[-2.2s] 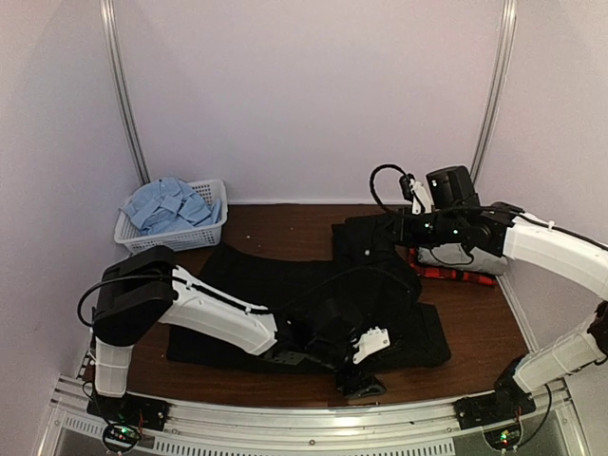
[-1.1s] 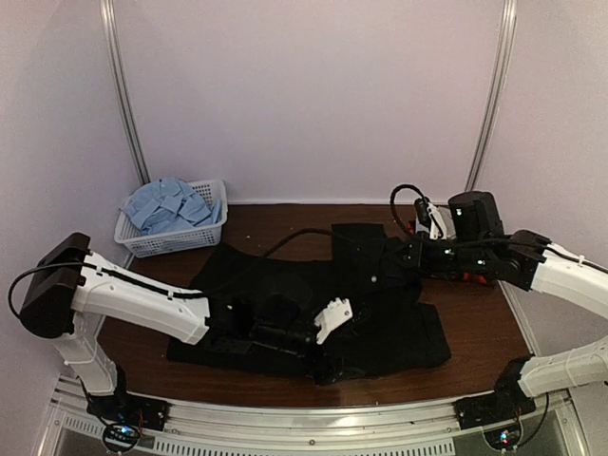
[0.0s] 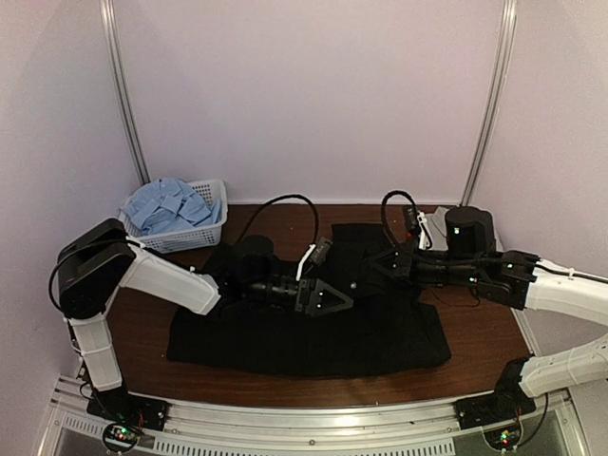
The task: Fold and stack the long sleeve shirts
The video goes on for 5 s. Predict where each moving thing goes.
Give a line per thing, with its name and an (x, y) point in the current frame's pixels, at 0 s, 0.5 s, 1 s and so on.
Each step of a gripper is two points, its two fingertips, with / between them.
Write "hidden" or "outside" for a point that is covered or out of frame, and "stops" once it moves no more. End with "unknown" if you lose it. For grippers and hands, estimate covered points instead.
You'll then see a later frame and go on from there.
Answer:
left gripper: (352, 302)/(351, 305) (351, 293)/(350, 296) (308, 324)/(307, 327) (322, 278)/(320, 281) (337, 230)/(335, 233) (340, 201)/(338, 205) (343, 196)/(341, 200) (334, 243)/(331, 247) (309, 328)/(305, 330) (290, 362)/(287, 364) (277, 350)/(273, 353)
right gripper: (369, 259)/(370, 263) (371, 267)/(372, 271) (380, 288)/(388, 293) (385, 286)/(392, 298) (389, 284)/(395, 303) (389, 299)/(396, 319) (388, 312)/(395, 330) (393, 308)/(401, 325) (403, 301)/(411, 316) (405, 299)/(414, 314) (402, 301)/(409, 316)

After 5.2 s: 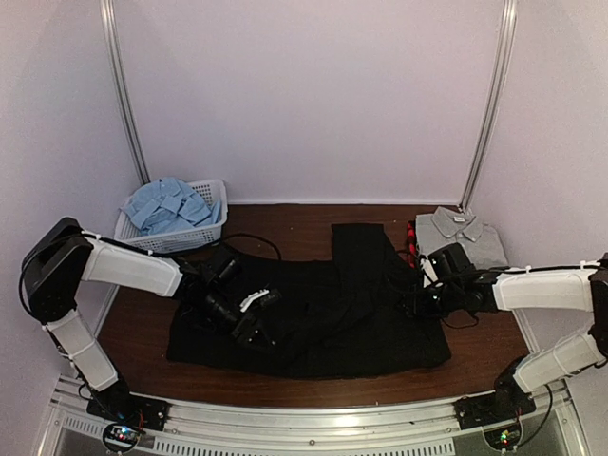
left gripper: (272, 346)/(268, 349) (272, 335)/(268, 338) (272, 325)/(269, 328) (246, 321)/(243, 324) (227, 317)/(225, 320) (221, 312)/(218, 315) (218, 318)/(215, 321) (218, 317)/(215, 320) (216, 310)/(213, 312) (211, 317)/(208, 319) (203, 318)/(200, 320)

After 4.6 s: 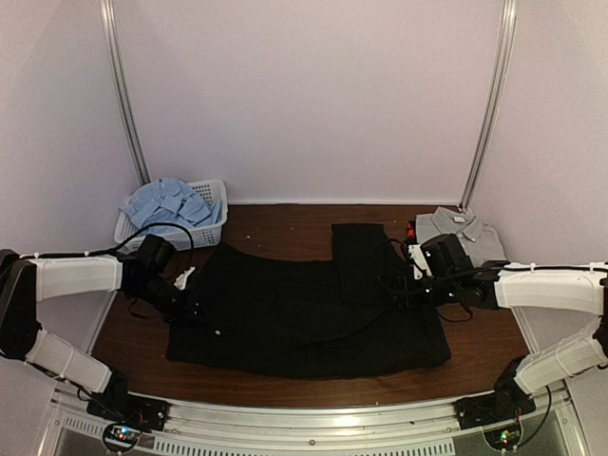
black long sleeve shirt: (313, 312) (313, 312) (313, 312) (313, 312) (313, 312) (313, 312) (314, 316) (315, 324) stops
left gripper: (209, 320)/(206, 323) (200, 317)/(197, 320) (191, 316)/(187, 319) (190, 313)/(181, 319) (207, 304)/(192, 315) (237, 318)/(221, 328) (245, 344)/(230, 352) (246, 346)/(234, 354) (271, 298)/(259, 308) (279, 289)/(269, 301) (288, 284)/(279, 295)
right gripper: (391, 294)/(401, 309) (390, 296)/(400, 310) (390, 297)/(399, 311) (387, 300)/(396, 314) (383, 311)/(393, 327) (384, 330)/(393, 346) (390, 343)/(398, 358) (394, 339)/(401, 354) (386, 279)/(392, 292) (378, 266)/(385, 275) (374, 263)/(378, 268)

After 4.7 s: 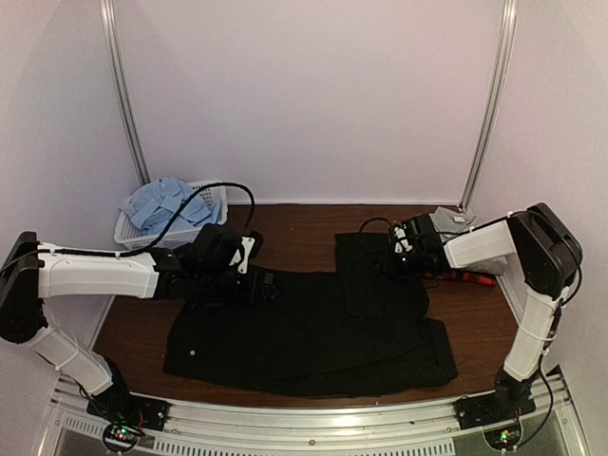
left gripper: (282, 288)/(273, 300) (293, 280)/(285, 291) (334, 275)/(324, 281) (336, 272)/(327, 280) (333, 266)/(326, 276) (334, 271)/(326, 279) (334, 274)/(325, 282) (326, 275)/(318, 284) (324, 274)/(315, 289) (330, 274)/(319, 294) (338, 273)/(327, 297)
right gripper: (376, 265)/(382, 273) (372, 260)/(375, 264) (373, 223)/(375, 227) (372, 244)/(375, 249) (371, 263)/(376, 270) (383, 271)/(389, 280) (388, 277)/(392, 284) (384, 261)/(387, 265) (376, 245)/(378, 249) (368, 244)/(370, 247) (361, 243)/(362, 247)

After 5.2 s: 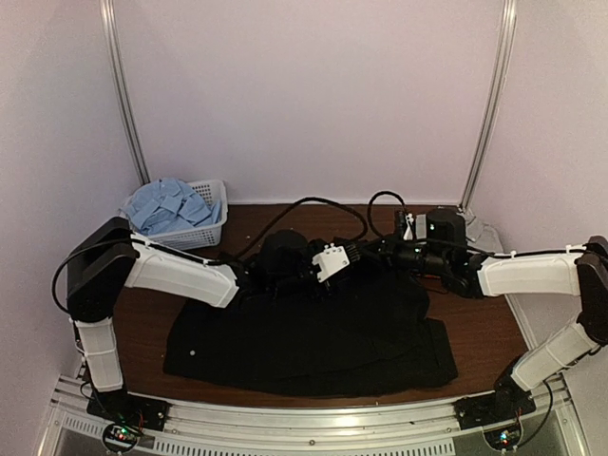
left gripper: (347, 272)/(339, 291) (349, 273)/(346, 283) (328, 273)/(325, 278) (280, 298)/(277, 303) (253, 290)/(250, 295) (257, 306)/(252, 314) (260, 309)/(249, 320) (241, 310)/(228, 321) (232, 312)/(220, 323) (235, 313)/(223, 323) (238, 313)/(228, 322)
right gripper: (359, 247)/(361, 251) (363, 252)/(366, 258) (389, 234)/(398, 243) (384, 249)/(393, 258) (374, 259)/(386, 269) (361, 268)/(375, 278) (324, 279)/(336, 292) (298, 288)/(311, 302) (276, 293)/(290, 306) (264, 298)/(277, 311) (265, 305)/(275, 314)

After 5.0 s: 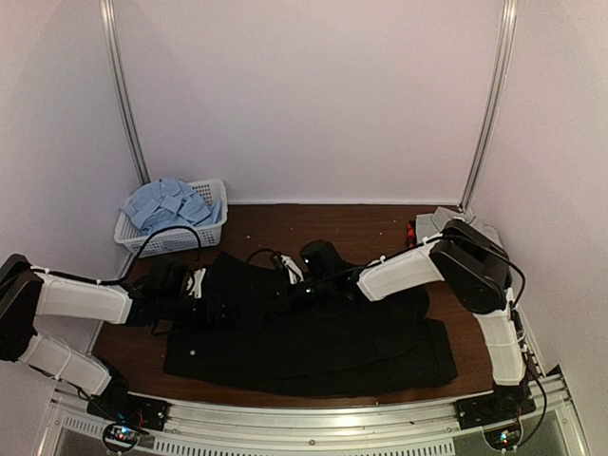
left gripper: (238, 313)/(228, 322) (249, 313)/(240, 318) (249, 312)/(245, 315) (248, 306)/(244, 308) (234, 292)/(230, 295) (225, 286)/(221, 288) (221, 285)/(217, 288) (217, 285)/(214, 287) (216, 292)/(212, 294) (213, 276)/(209, 278) (209, 279)/(199, 287)
right gripper: (265, 305)/(275, 314) (278, 303)/(283, 308) (279, 303)/(283, 307) (281, 303)/(285, 307) (291, 285)/(295, 290) (303, 277)/(309, 284) (310, 281)/(318, 290) (316, 284)/(326, 295) (316, 284)/(326, 295) (330, 275)/(340, 289) (352, 269)/(361, 283)

